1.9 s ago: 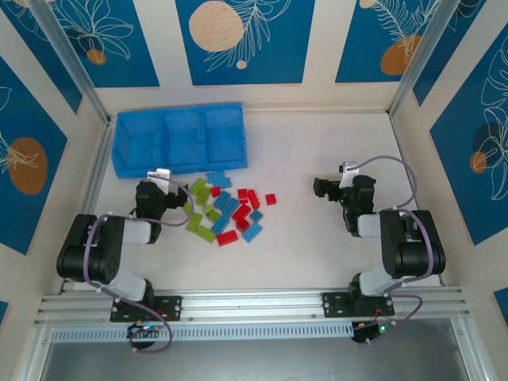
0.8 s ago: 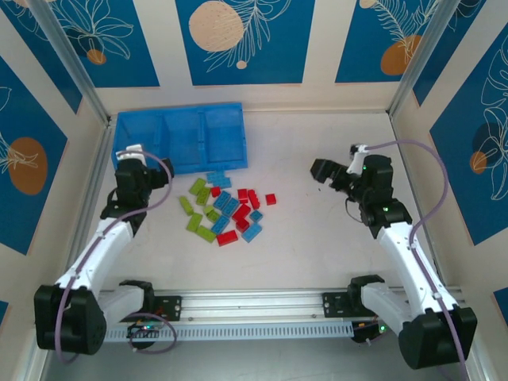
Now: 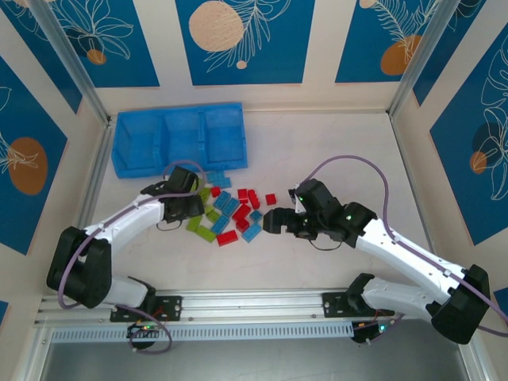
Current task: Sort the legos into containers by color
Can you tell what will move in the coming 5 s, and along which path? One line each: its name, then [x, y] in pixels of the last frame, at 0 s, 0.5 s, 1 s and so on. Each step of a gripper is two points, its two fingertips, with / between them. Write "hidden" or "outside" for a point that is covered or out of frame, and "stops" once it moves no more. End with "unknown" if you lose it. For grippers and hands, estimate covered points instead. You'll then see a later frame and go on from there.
long green brick: hidden hidden hidden [142, 135] hidden hidden [151, 141] stops
square red brick: [271, 199] [271, 199] [271, 199] [271, 199] [271, 199] [272, 199] [272, 199] hidden hidden [217, 144] [217, 144]
robot's left gripper: [178, 214]/[196, 209] [186, 209]/[192, 207] [161, 157]/[166, 155] [133, 136]/[142, 130] [159, 127]/[171, 122] [186, 190]/[206, 198] [175, 194]/[202, 207] [163, 192]/[193, 204] [162, 192]/[191, 204] [195, 203]/[218, 215] [207, 221]/[225, 228]
robot's right gripper: [266, 224]/[290, 228] [266, 225]/[290, 230] [270, 220]/[294, 225] [282, 223]/[306, 228] [285, 209]/[311, 214] [262, 197]/[282, 197] [270, 196]/[278, 195] [230, 136]/[238, 135] [217, 129]/[230, 127] [250, 151]/[271, 147] [296, 220]/[315, 220]

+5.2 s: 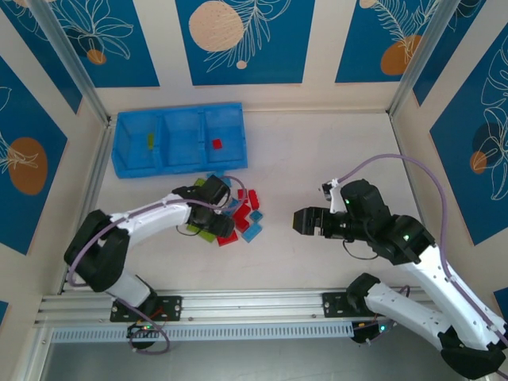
long blue brick: hidden hidden hidden [227, 221] hidden hidden hidden hidden hidden [179, 148] [179, 148]
long red brick: [253, 199] [256, 198] [256, 198] [256, 198] [256, 198] [256, 198] [256, 198] [256, 198] [256, 198] [256, 196] [256, 189]
square blue brick: [256, 216] [257, 215] [264, 210] [272, 206] hidden hidden [283, 199] hidden hidden [283, 199] [283, 199]
medium red brick: [242, 225] [247, 220] [252, 219] [257, 217] [262, 216] stops
long blue brick: [252, 232] [252, 232] [256, 235] [261, 239] stops
robot's left gripper: [209, 224]/[227, 231] [224, 221]/[233, 224] [217, 217]/[228, 221] [225, 208]/[237, 213] [225, 214]/[234, 218] [212, 174]/[220, 177] [174, 131]/[186, 131] [181, 149]/[195, 149] [180, 192]/[206, 206] [174, 193]/[201, 208] [171, 193]/[199, 208]
robot's right gripper: [293, 219]/[314, 221] [287, 218]/[308, 219] [281, 210]/[303, 211] [275, 207]/[297, 208] [276, 207]/[298, 208] [276, 206]/[297, 207] [278, 207]/[299, 210] [272, 206]/[296, 205] [251, 191]/[268, 189] [252, 194]/[262, 193] [247, 176]/[253, 175]

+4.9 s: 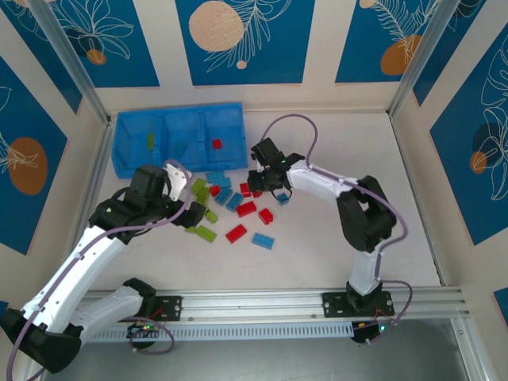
long red brick: [256, 189] hidden [214, 153] stops
long green brick: [203, 196] [203, 196] [203, 196] [203, 196] hidden hidden hidden [133, 156] hidden hidden [133, 156]
robot's left gripper: [172, 193]/[200, 207] [165, 193]/[194, 206] [163, 192]/[192, 205] [187, 202]/[205, 205] [193, 200]/[209, 202] [197, 200]/[205, 201] [142, 135]/[151, 133] [135, 143]/[149, 137] [189, 159]/[204, 165] [190, 192]/[210, 210] [181, 184]/[205, 203]
robot's right gripper: [253, 185]/[258, 185] [216, 133]/[222, 132] [216, 143]/[233, 138] [253, 204]/[272, 197] [261, 209]/[280, 204] [261, 208]/[281, 204] [260, 209]/[279, 204] [267, 209]/[287, 206] [285, 195]/[307, 198] [277, 197]/[290, 197] [277, 192]/[285, 192]

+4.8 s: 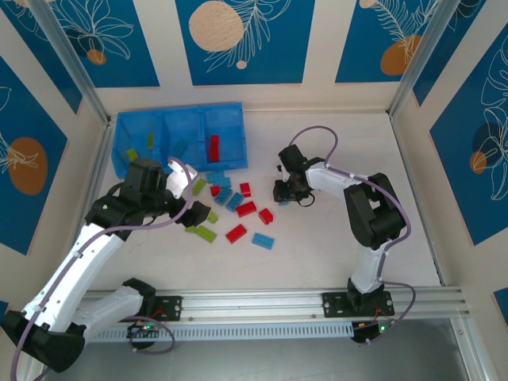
square blue brick: [283, 200] hidden hidden [173, 159] hidden hidden hidden hidden hidden [174, 157] [174, 157]
long green brick: [198, 187] [198, 187] [198, 187] [198, 187] [198, 187] hidden [198, 187] [199, 186] hidden hidden [144, 145]
robot's left gripper: [186, 188]/[208, 206] [168, 180]/[195, 196] [142, 176]/[176, 186] [140, 177]/[173, 186] [166, 181]/[192, 191] [185, 193]/[209, 198] [191, 186]/[206, 190] [196, 188]/[204, 190] [201, 178]/[209, 179] [150, 134]/[159, 132] [137, 140]/[151, 135]
robot's right gripper: [279, 198]/[286, 197] [245, 179]/[253, 178] [177, 138]/[183, 136] [175, 142]/[189, 138] [237, 197]/[253, 189] [267, 211]/[284, 204] [252, 172]/[272, 170] [256, 180]/[276, 182] [252, 194]/[274, 197] [259, 184]/[281, 188] [268, 180]/[288, 185]

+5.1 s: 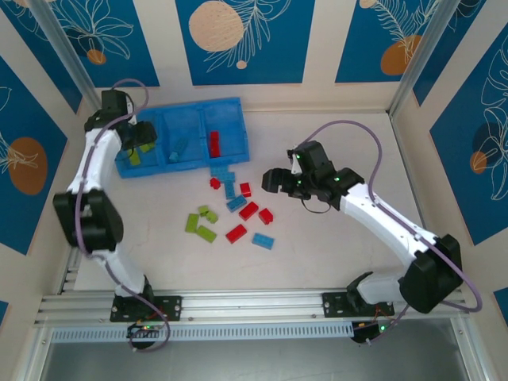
medium red brick: [245, 190] hidden [245, 190] hidden [216, 125] [228, 125] stops
robot's left gripper: [138, 141]/[153, 136] [178, 172]/[196, 179] [178, 189]/[201, 202] [172, 187]/[198, 201] [169, 186]/[196, 199] [169, 186]/[196, 198] [188, 190]/[214, 193] [205, 182]/[223, 188] [211, 183]/[220, 186] [214, 172]/[222, 175] [219, 130]/[230, 134]
robot's right gripper: [265, 183]/[286, 187] [244, 193]/[264, 192] [239, 189]/[252, 188] [245, 184]/[252, 183] [213, 127]/[220, 126] [213, 132]/[227, 129] [244, 206]/[260, 198] [251, 212]/[270, 206] [250, 212]/[269, 207] [248, 208]/[267, 203] [253, 208]/[273, 203]

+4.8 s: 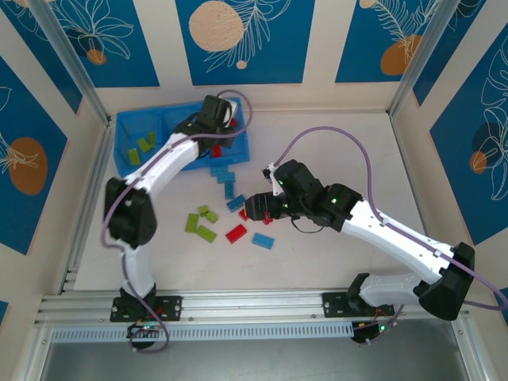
square green brick: [204, 210] hidden hidden hidden hidden hidden hidden [144, 154] hidden [141, 155] [141, 155]
robot's left gripper: [220, 130]/[228, 133] [210, 134]/[224, 138] [186, 200]/[203, 198] [195, 216]/[213, 212] [199, 210]/[211, 208] [195, 198]/[203, 197] [138, 135]/[145, 131] [134, 146]/[147, 136] [194, 177]/[213, 183] [202, 205]/[218, 221] [196, 201]/[214, 220]
robot's right gripper: [248, 207]/[268, 203] [259, 210]/[279, 206] [247, 210]/[268, 205] [244, 211]/[264, 206] [244, 210]/[264, 206] [244, 211]/[264, 206] [244, 212]/[264, 207] [249, 209]/[270, 206] [261, 210]/[284, 209] [264, 220]/[274, 218] [256, 198]/[264, 196]

